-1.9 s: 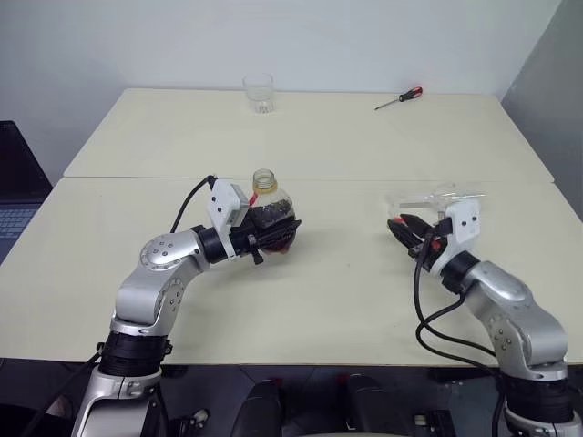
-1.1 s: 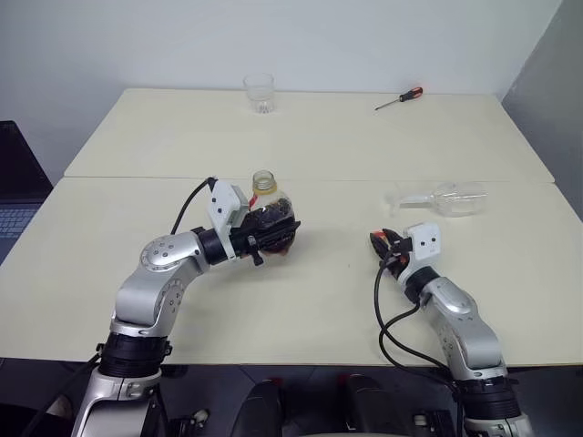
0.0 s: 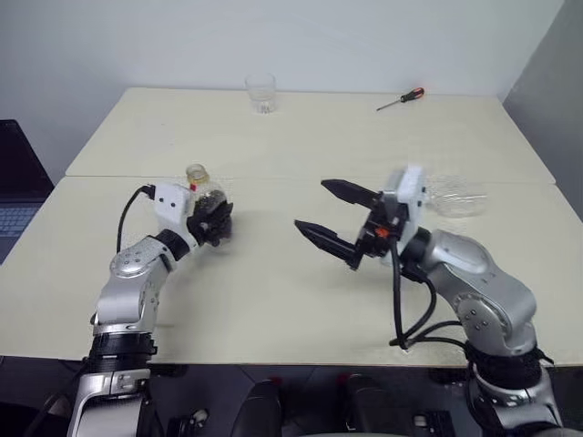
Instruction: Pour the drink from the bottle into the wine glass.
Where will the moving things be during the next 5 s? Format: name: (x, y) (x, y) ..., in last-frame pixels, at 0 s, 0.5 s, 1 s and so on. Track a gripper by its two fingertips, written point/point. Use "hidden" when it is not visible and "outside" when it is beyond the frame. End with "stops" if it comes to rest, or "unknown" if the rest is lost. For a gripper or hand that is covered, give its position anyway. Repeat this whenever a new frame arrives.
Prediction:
plastic cola bottle: (210, 206) (171, 197) (171, 195) (172, 200) (172, 203) (171, 204) stops
left gripper: (202, 195)/(233, 204) (160, 184)/(189, 188) (159, 182)/(190, 186) (157, 181)/(198, 185) (173, 191)/(215, 198) (222, 208)/(256, 225) (271, 225)/(298, 252) (271, 225)/(299, 254) (272, 227)/(301, 253) (274, 225)/(302, 251) (275, 222)/(303, 248)
right gripper: (294, 222)/(321, 182) (261, 239)/(282, 198) (272, 226)/(297, 190) (275, 223)/(300, 188) (297, 222)/(326, 193) (346, 213)/(382, 198) (395, 205)/(437, 204) (399, 192)/(453, 187) (410, 189)/(465, 192) (408, 185)/(447, 194) (406, 176)/(425, 193)

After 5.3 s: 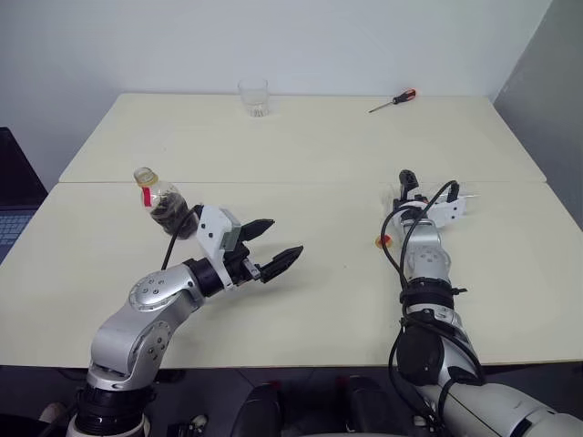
clear wine glass: (437, 200) (434, 187) (388, 188) (332, 193) (288, 198) (293, 203) (295, 202) (298, 201) stops
left gripper: (275, 220)/(303, 247) (277, 220)/(305, 247) (253, 228)/(285, 252) (223, 238)/(260, 258) (187, 250)/(230, 264) (189, 253)/(233, 266) (175, 255)/(219, 265) (152, 243)/(196, 249) (138, 216)/(183, 221) (147, 203)/(192, 210) (155, 193)/(200, 198)
right gripper: (405, 171)/(412, 193) (398, 183)/(407, 184) (360, 195)/(372, 192) (316, 209)/(328, 206) (280, 219)/(293, 217) (276, 222)/(310, 213) (307, 248)/(336, 223) (328, 273)/(349, 231) (322, 274)/(342, 225) (319, 270)/(340, 221) (318, 271)/(340, 222)

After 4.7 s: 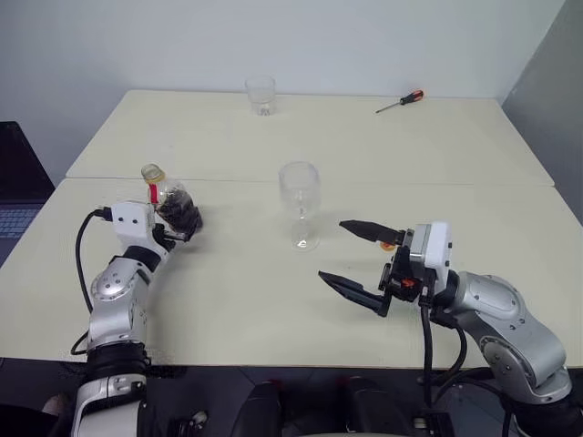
plastic cola bottle: (174, 203) (174, 203) (199, 185) (228, 161) (258, 138) (258, 139) (264, 139) (265, 135) (265, 131) stops
left gripper: (151, 200)/(196, 208) (158, 188)/(202, 192) (188, 172)/(222, 180) (220, 151)/(249, 163) (252, 130)/(277, 147) (261, 125)/(271, 153) (267, 124)/(265, 150) (278, 121)/(260, 146) (282, 116)/(258, 143) stops
right gripper: (318, 272)/(339, 223) (319, 269)/(341, 221) (321, 250)/(347, 205) (325, 227)/(353, 185) (328, 205)/(359, 166) (326, 208)/(356, 170) (324, 204)/(354, 167) (327, 209)/(356, 172) stops

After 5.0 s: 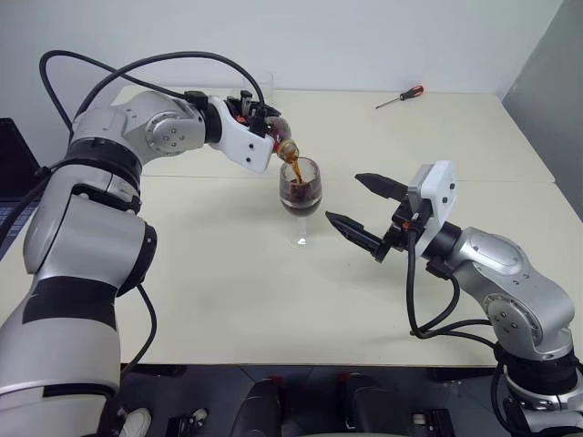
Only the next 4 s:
plastic cola bottle: (263, 128) (264, 120) (276, 119) (242, 145) (203, 183) (192, 195) (189, 201) stops
left gripper: (281, 113)/(256, 140) (281, 105)/(261, 133) (276, 110)/(292, 128) (237, 135)/(264, 143) (194, 171)/(223, 175) (181, 183)/(211, 187) (176, 187)/(210, 192) (171, 185)/(214, 190) (169, 187)/(215, 192)
right gripper: (325, 212)/(355, 176) (324, 210)/(354, 174) (323, 210)/(353, 175) (322, 239)/(347, 198) (327, 253)/(358, 217) (334, 254)/(367, 222) stops

